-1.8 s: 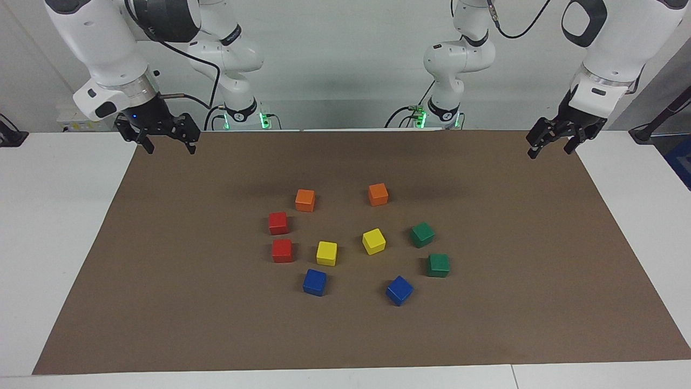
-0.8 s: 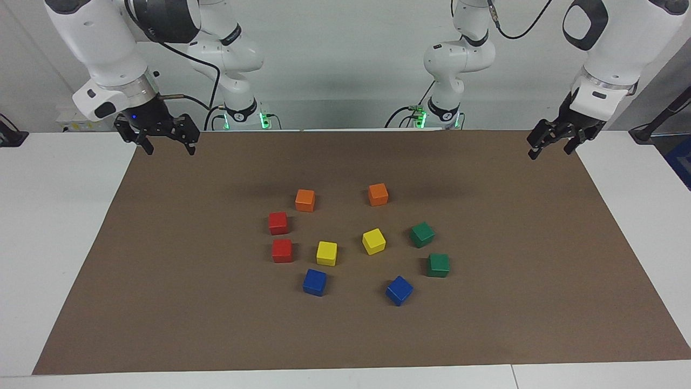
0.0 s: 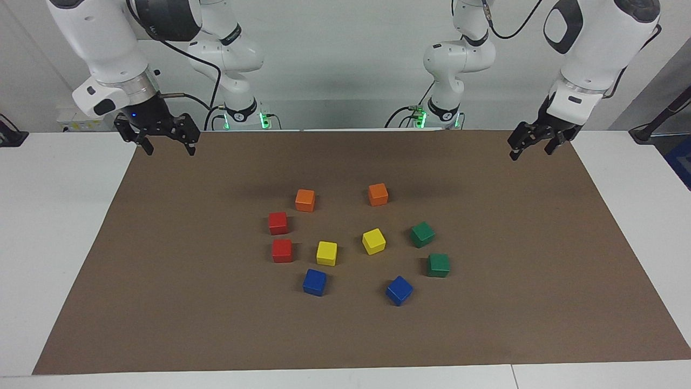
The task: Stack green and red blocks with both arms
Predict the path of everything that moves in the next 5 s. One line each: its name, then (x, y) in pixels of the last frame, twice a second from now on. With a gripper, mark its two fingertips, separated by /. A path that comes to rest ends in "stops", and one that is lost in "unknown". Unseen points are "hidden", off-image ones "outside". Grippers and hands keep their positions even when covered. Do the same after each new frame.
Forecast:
red block: (279, 223) (279, 223) (279, 223) (279, 223) (279, 223) (279, 223) (279, 223) (278, 223) (244, 230) (201, 243) (187, 249)
green block: (421, 234) (421, 234) (421, 234) (421, 234) (421, 234) (421, 234) (422, 234) (444, 233) (504, 226) (542, 221) (540, 225)
robot's left gripper: (516, 157)/(548, 152) (466, 178)/(496, 172) (423, 210)/(448, 201) (412, 228)/(435, 215) (410, 237)/(432, 223) (408, 241)/(429, 227) (412, 239)/(424, 231) (421, 240)/(433, 232) (497, 226)/(512, 221) (532, 221)/(547, 218) (527, 224)/(541, 221)
robot's right gripper: (153, 152)/(192, 153) (217, 170)/(253, 173) (245, 195)/(278, 201) (251, 216)/(282, 222) (261, 219)/(291, 223) (263, 220)/(292, 219) (263, 220)/(292, 218) (266, 222)/(289, 221) (251, 225)/(269, 224) (186, 244)/(206, 241) (176, 248)/(195, 246)

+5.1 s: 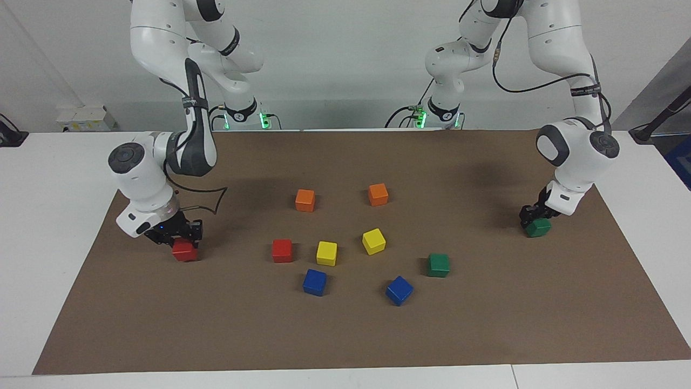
red block: (282, 251) (282, 251) (282, 251) (282, 251) (282, 251) (282, 251) (282, 251) (276, 250) (228, 246) (180, 245) (176, 242)
green block: (437, 265) (437, 265) (437, 265) (437, 265) (437, 265) (437, 265) (437, 265) (437, 265) (438, 264) (474, 254) (530, 232)
robot's left gripper: (526, 226)/(540, 223) (525, 226)/(540, 224) (522, 225)/(548, 222) (535, 221)/(565, 219) (484, 234)/(515, 233) (437, 261)/(468, 261) (425, 266)/(455, 267) (427, 268)/(457, 269) (429, 269)/(447, 270) (459, 265)/(477, 265) (524, 230)/(543, 232)
robot's right gripper: (176, 248)/(195, 246) (179, 246)/(197, 244) (177, 246)/(199, 244) (164, 237)/(198, 233) (226, 230)/(260, 230) (255, 242)/(286, 245) (265, 248)/(295, 251) (269, 254)/(293, 256) (229, 247)/(249, 246) (160, 249)/(181, 247) (173, 245)/(192, 244)

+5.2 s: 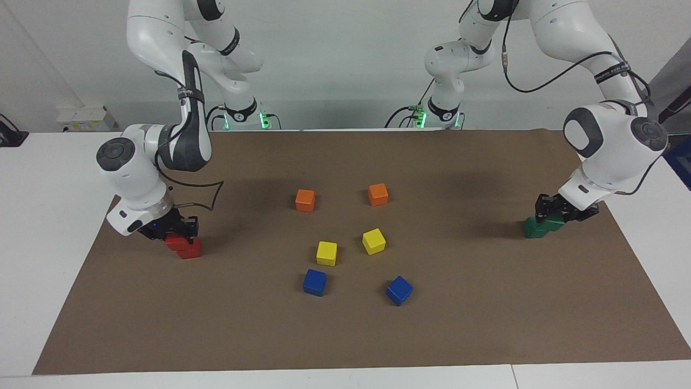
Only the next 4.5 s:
robot's left gripper: (541, 220)/(560, 223) (543, 220)/(561, 223) (541, 219)/(559, 220) (539, 220)/(556, 221) (538, 220)/(557, 222) (546, 214)/(578, 217) (564, 185)/(599, 184) (543, 150)/(577, 147) (533, 143)/(567, 140) (532, 145)/(567, 142)
robot's right gripper: (171, 243)/(190, 242) (171, 243)/(190, 242) (174, 242)/(193, 240) (175, 242)/(193, 240) (174, 242)/(193, 240) (174, 244)/(193, 242) (152, 223)/(188, 220) (158, 169)/(196, 167) (153, 133)/(193, 132) (153, 138)/(193, 137)

